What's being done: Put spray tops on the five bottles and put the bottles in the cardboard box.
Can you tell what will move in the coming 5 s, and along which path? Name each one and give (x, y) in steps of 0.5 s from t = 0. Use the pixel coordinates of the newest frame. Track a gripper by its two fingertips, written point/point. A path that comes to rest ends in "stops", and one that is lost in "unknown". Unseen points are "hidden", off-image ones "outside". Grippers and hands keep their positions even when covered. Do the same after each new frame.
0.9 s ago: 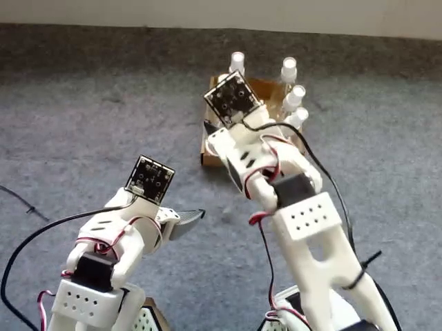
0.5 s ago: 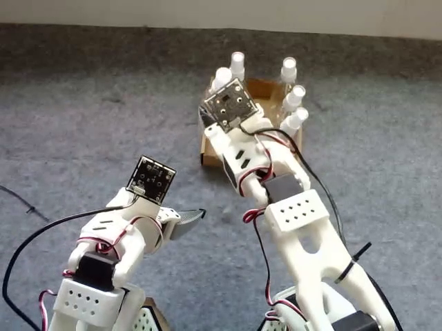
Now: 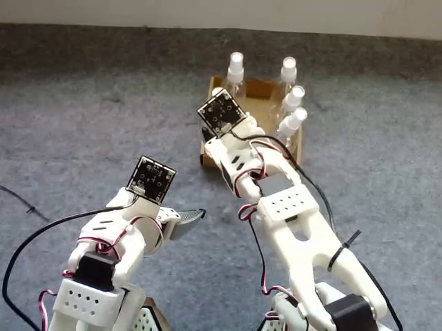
clear spray bottle: (218, 123) (218, 122) (218, 121) (215, 115) (220, 110) (221, 112) (222, 115) (223, 118) (225, 128) stops
left gripper: (205, 211)/(155, 192) (205, 211)/(155, 192) (205, 211)/(155, 192) (195, 199)/(142, 185) (195, 199)/(142, 185) (195, 199)/(142, 185) (166, 190)/(112, 184) (130, 179)/(75, 183) (124, 177)/(69, 183) (124, 177)/(69, 183) (128, 177)/(73, 182)
right gripper: (204, 128)/(229, 119) (203, 126)/(229, 117) (203, 126)/(229, 117) (200, 117)/(226, 109) (205, 105)/(231, 99) (207, 108)/(233, 101) (208, 109)/(234, 103) (208, 110)/(235, 104) (210, 123)/(237, 116) stops

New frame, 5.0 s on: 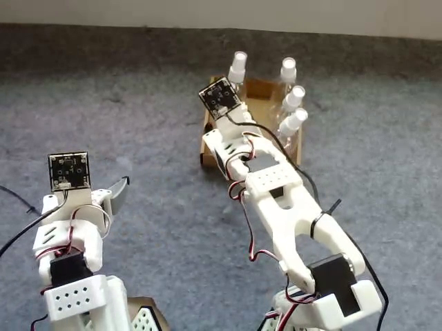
left gripper: (128, 177)/(73, 182) (129, 177)/(74, 182) (129, 177)/(74, 182) (132, 179)/(77, 183) (134, 181)/(79, 183) (134, 179)/(79, 183) (139, 193)/(82, 197) (144, 205)/(88, 207) stops
right gripper: (207, 125)/(233, 117) (208, 118)/(241, 108) (204, 122)/(240, 101) (208, 117)/(246, 98) (212, 112)/(251, 96) (262, 199)/(287, 187) (281, 215)/(294, 211) (280, 234)/(291, 230) stops

